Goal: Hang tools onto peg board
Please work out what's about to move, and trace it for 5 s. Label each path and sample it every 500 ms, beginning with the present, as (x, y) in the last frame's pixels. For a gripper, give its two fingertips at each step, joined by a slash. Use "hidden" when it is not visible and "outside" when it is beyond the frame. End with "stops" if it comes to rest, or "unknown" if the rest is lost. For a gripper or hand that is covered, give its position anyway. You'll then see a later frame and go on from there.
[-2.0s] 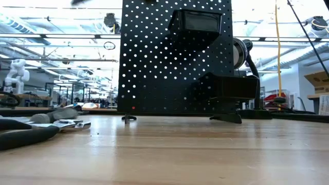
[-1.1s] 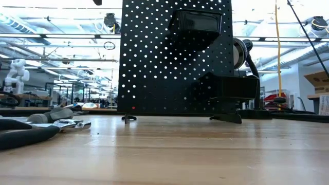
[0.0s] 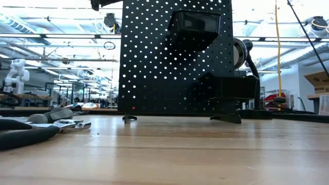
black plastic bin: (194, 29) (192, 32) (190, 39) stops
black plastic bin: (229, 89) (226, 89) (220, 92) stops
robot's left gripper: outside (132, 7)/(133, 4) (130, 6)/outside (125, 1)/outside (123, 1)/outside (123, 0)/outside (123, 0)/outside (123, 3)/outside (123, 3)/outside (123, 5)/outside (123, 4)/outside

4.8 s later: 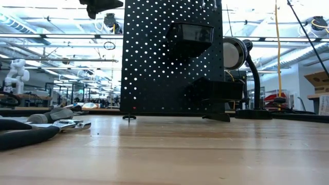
small silver wrench: hidden (231, 118) (210, 121) (208, 135) stops
robot's right gripper: outside (183, 72)/(183, 72) (161, 115)/(162, 114) (154, 86)/(158, 79) outside outside outside outside outside outside outside

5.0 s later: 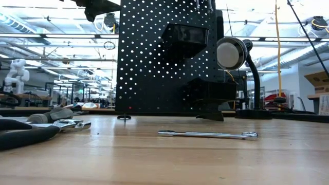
large silver wrench: (210, 3) hidden hidden hidden (248, 107) (228, 116) (218, 126) (214, 132) stops
robot's right gripper: outside outside outside outside (224, 68)/(224, 68) (186, 102)/(186, 102) (175, 82)/(174, 88) outside outside outside outside

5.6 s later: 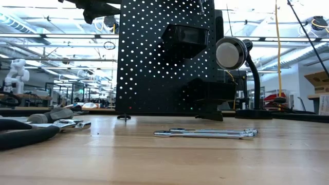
medium silver wrench: (200, 3) (196, 1) hidden hidden (265, 3) (244, 69) (221, 119) (212, 125) (208, 128) stops
robot's right gripper: outside outside outside outside outside (216, 59)/(216, 59) (190, 102)/(190, 102) (190, 94)/(184, 90) outside outside (249, 1)/(253, 5)

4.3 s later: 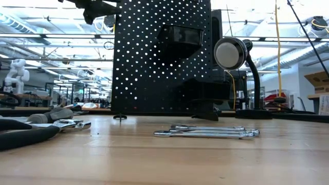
robot's left gripper: (121, 12)/(121, 1) (121, 11)/(120, 1) (120, 12)/(120, 3) (120, 14)/(121, 7) (119, 16)/(121, 10) stops
robot's right gripper: outside outside (242, 20)/(242, 25) (226, 24)/(225, 29) (217, 56)/(216, 58) (204, 87)/(205, 86) (201, 94)/(202, 93) (200, 70)/(201, 70) (207, 89)/(208, 88) (204, 95)/(205, 94) (206, 96)/(206, 96)

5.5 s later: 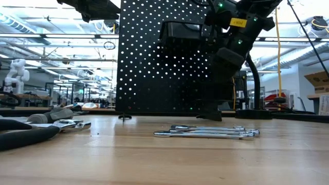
black pegboard: (168, 54) (168, 54) (168, 54) (169, 54) (171, 54) stops
black plastic bin: (182, 37) (181, 36) (180, 35) (181, 36) (184, 34) (185, 30) (185, 28) (186, 28) (188, 31) (188, 37) (185, 37)
black plastic bin: (212, 92) (212, 93) (213, 94) (213, 93) (216, 93) (219, 93) (220, 94) (220, 93) (220, 92) (218, 92) (217, 93)
robot's right gripper: (208, 91)/(208, 91) (207, 93)/(208, 93) (208, 100)/(209, 100) (208, 98)/(208, 98) (208, 92)/(210, 93) (212, 99)/(214, 100) (214, 100)/(215, 102) (213, 99)/(213, 99) (210, 82)/(210, 82) (221, 77)/(221, 77) (213, 93)/(213, 93)

